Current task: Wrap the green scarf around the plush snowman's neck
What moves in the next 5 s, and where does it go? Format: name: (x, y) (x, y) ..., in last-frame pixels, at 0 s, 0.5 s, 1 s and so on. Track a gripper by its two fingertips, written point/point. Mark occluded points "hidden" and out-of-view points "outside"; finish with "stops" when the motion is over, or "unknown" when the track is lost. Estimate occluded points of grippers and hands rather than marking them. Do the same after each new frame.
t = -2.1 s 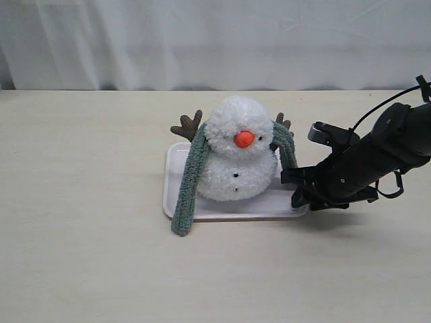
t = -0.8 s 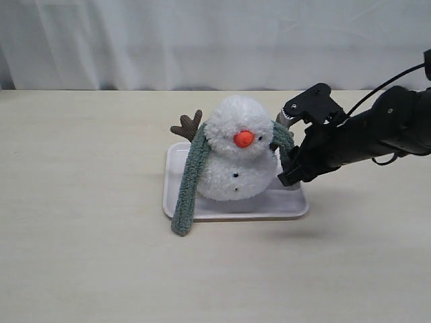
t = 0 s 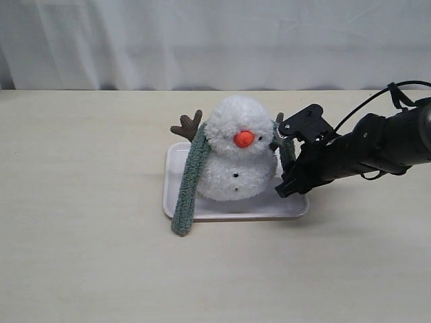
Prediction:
robot's right gripper: (285, 179)/(306, 165) (285, 179)/(306, 164) (284, 185)/(304, 169) (273, 171)/(293, 154) (274, 164)/(288, 153) (277, 174)/(279, 172) (270, 196)/(272, 195) (268, 209)/(270, 208) (258, 214)/(278, 204) (253, 261)/(278, 255) (165, 234)/(199, 217)

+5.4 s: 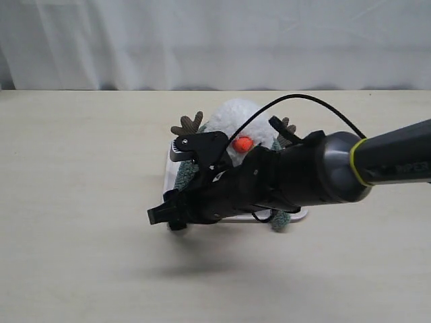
green scarf: (228, 178) (227, 176) (224, 178) (234, 181) (244, 184) (241, 184) (237, 182) (231, 180) stops
robot's right gripper: (165, 214)/(200, 204) (157, 211)/(187, 205) (165, 218)/(167, 218) (219, 233)/(221, 231) (245, 224)/(247, 222) (245, 239)/(261, 223) (255, 233)/(280, 215) (267, 205)/(294, 198) (261, 216)/(277, 212) (285, 218)/(288, 217) (273, 230)/(276, 230)

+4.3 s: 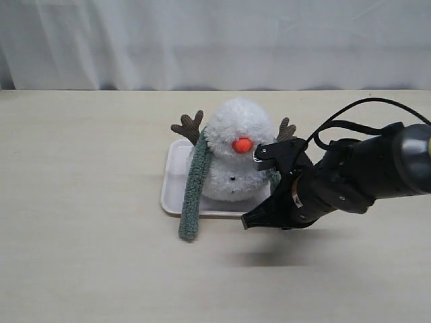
robot's right gripper: (277, 217)/(279, 216) (277, 232)/(280, 231) (272, 230)/(275, 230) (261, 239)/(291, 231) (269, 219)/(303, 211) (305, 183)/(313, 181) (370, 133)/(373, 132) outside stops

